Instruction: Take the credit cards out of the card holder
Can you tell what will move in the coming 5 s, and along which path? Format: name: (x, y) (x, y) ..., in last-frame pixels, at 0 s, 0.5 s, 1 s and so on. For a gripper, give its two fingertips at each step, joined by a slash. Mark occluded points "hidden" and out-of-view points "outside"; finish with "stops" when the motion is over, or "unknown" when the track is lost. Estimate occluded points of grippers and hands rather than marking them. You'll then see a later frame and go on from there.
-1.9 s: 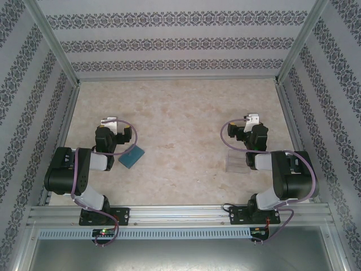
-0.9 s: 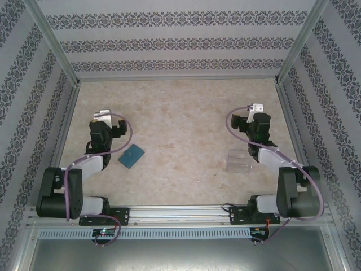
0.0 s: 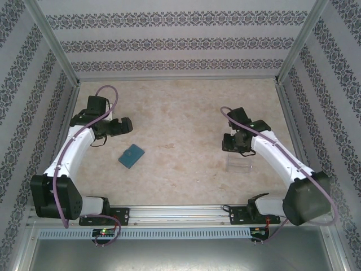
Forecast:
clear plastic card stand: (239, 161) (239, 161) (238, 161) (235, 158) (220, 144) (204, 130) (196, 130) stops
robot's left gripper: (110, 132)/(129, 128) (106, 137)/(126, 135) (105, 137)/(125, 135) (105, 138)/(125, 136) (105, 138)/(126, 136) (106, 138)/(126, 137) (107, 139)/(127, 137) (107, 139)/(127, 138) (109, 141)/(129, 139) (123, 149)/(142, 148) (132, 157)/(151, 156)
robot's right gripper: (226, 147)/(234, 148) (225, 153)/(229, 154) (227, 154)/(230, 154) (227, 154)/(229, 154) (223, 149)/(223, 149) (194, 129)/(195, 129) (186, 125)/(186, 125) (183, 125)/(184, 125) (181, 122)/(185, 122) (190, 117)/(196, 117) (197, 123)/(204, 123)

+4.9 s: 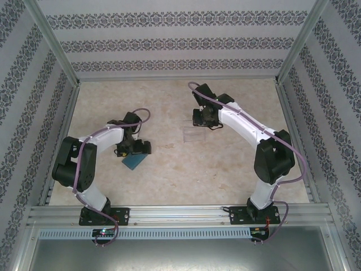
teal card holder: (135, 158) (147, 168) (149, 169) (151, 170) (156, 169) (157, 168) (157, 168) (157, 169) (157, 169) (157, 169) (161, 168)
robot's left gripper: (128, 155)/(147, 154) (140, 163)/(159, 162) (145, 169)/(164, 168) (141, 167)/(161, 166) (148, 168)/(166, 167) (151, 163)/(160, 163) (152, 166)/(160, 166) (153, 166)/(158, 166) (153, 167)/(161, 167) (153, 167)/(158, 167) (156, 166)/(158, 166)
robot's right gripper: (197, 123)/(204, 123) (197, 126)/(205, 127) (197, 129)/(205, 130) (193, 135)/(200, 135) (188, 140)/(195, 141) (179, 150)/(185, 152) (176, 151)/(182, 153) (170, 155)/(176, 157) (166, 159)/(171, 161) (164, 160)/(168, 162) (167, 161)/(167, 161)

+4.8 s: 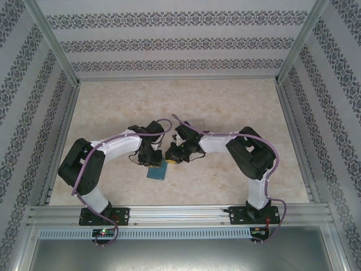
teal card holder: (157, 169) (166, 167) (174, 166) stops
robot's left gripper: (155, 166)/(158, 166) (161, 165)/(162, 165) (164, 165)/(165, 165) (161, 166)/(162, 166) (161, 168)/(162, 168) stops
robot's right gripper: (166, 161)/(167, 161) (174, 159)/(174, 160) (183, 156)/(188, 157) (173, 156)/(187, 156) (167, 155)/(184, 155) (169, 156)/(185, 156) (173, 156)/(187, 156) stops

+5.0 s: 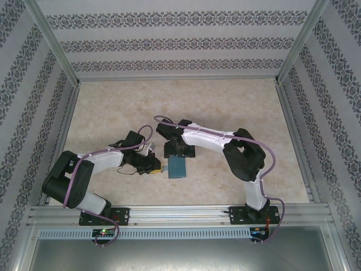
teal card holder: (177, 167) (177, 167) (177, 167) (177, 167) (178, 169) (179, 173) (177, 177) (173, 179) (174, 182) (176, 182) (179, 178)
black credit card: hidden hidden hidden hidden hidden hidden (175, 175) (172, 178) (169, 179) (169, 178) (173, 174)
robot's left gripper: (161, 170)/(162, 169) (161, 170)/(162, 169) (161, 170)/(162, 170) (161, 170)/(162, 170) (161, 170)/(161, 170) (160, 170)/(161, 169) (159, 168)/(160, 168) (158, 167)/(158, 167) stops
robot's right gripper: (171, 156)/(188, 155) (170, 156)/(187, 156) (170, 156)/(187, 156) (171, 156)/(187, 156) (176, 155)/(188, 155) (181, 159)/(185, 159) (184, 165)/(190, 165) (182, 176)/(190, 176) (182, 188)/(193, 187) (184, 188)/(194, 188) (192, 177)/(202, 175)

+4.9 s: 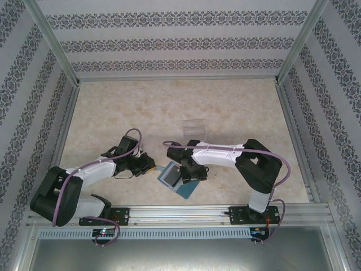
teal card holder: (179, 180) (182, 169) (184, 167) (186, 168) stops
black credit card: (173, 176) (177, 168) (179, 168) (180, 167) (180, 167) (180, 167) stops
robot's left gripper: (154, 167)/(155, 166) (153, 170)/(156, 168) (152, 158)/(156, 156) (163, 157)/(168, 155) (171, 162)/(174, 161) (173, 166)/(176, 165) (174, 165)/(176, 165) (174, 165)/(176, 165) (175, 165)/(176, 165) (175, 162)/(176, 161) (179, 160)/(179, 160)
robot's right gripper: (190, 181)/(200, 180) (192, 164)/(202, 162) (191, 157)/(201, 155) (195, 162)/(205, 161) (196, 161)/(207, 161) (191, 153)/(199, 154) (181, 164)/(187, 166) (178, 162)/(185, 165) (181, 163)/(190, 166) (181, 159)/(191, 163) (186, 160)/(193, 163)

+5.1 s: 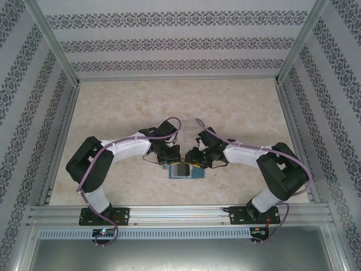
black credit card: (183, 167) (183, 167) (182, 167) (192, 168) (193, 168) (192, 168) (196, 163) (199, 137) (196, 129) (194, 131) (195, 135)
robot's right gripper: (186, 162)/(192, 164) (186, 164)/(189, 165) (187, 164)/(187, 164) (197, 165)/(198, 165) (197, 164)/(198, 164) (194, 165)/(196, 166) (199, 160)/(200, 160) (203, 136)/(203, 136) (198, 127)/(198, 127) (197, 127)/(197, 127) (196, 133)/(196, 133)

